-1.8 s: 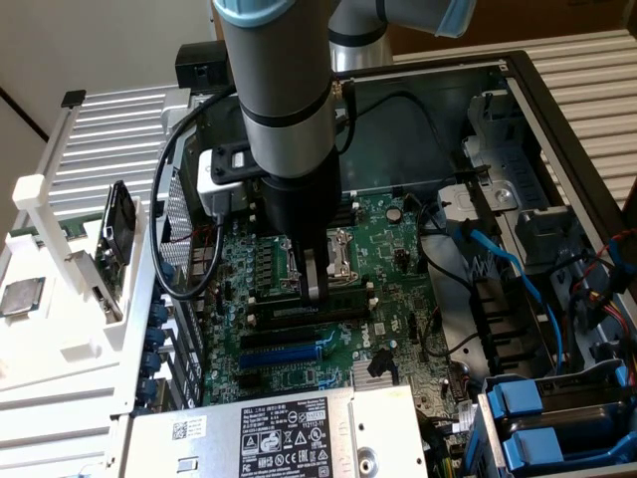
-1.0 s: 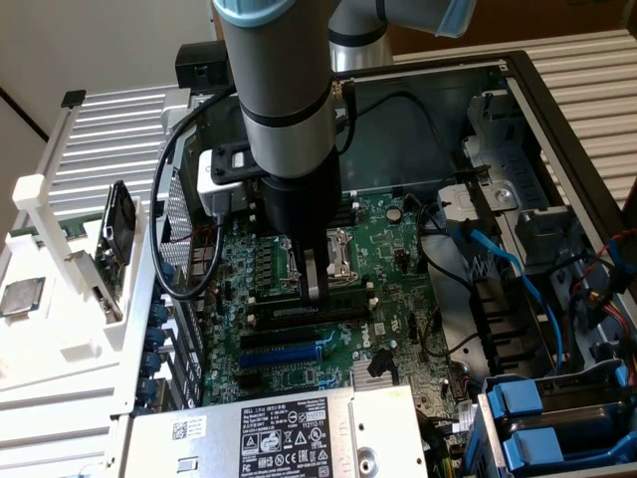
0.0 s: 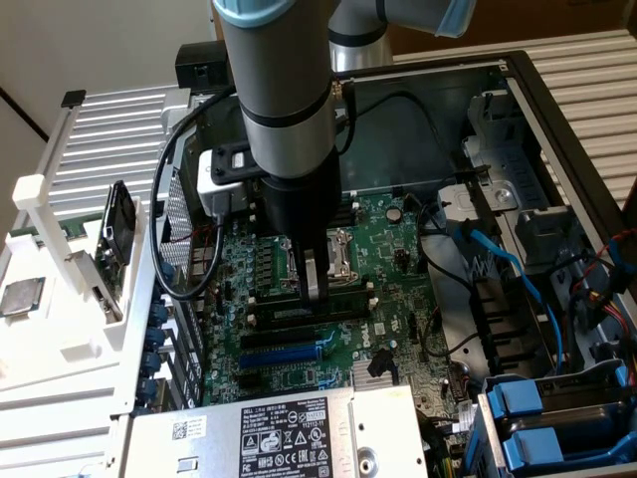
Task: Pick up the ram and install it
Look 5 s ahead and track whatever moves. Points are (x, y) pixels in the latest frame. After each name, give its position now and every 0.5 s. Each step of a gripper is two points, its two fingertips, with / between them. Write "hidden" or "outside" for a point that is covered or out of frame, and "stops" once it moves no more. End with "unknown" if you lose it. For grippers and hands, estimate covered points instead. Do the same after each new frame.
black two-finger gripper: (317, 313)/(315, 297) (317, 312)/(315, 295) (317, 308)/(315, 291) (317, 305)/(315, 288) (317, 304)/(315, 288) (316, 303)/(314, 289) (315, 301)/(314, 290) (315, 299)/(313, 291) (314, 297)/(313, 292) stops

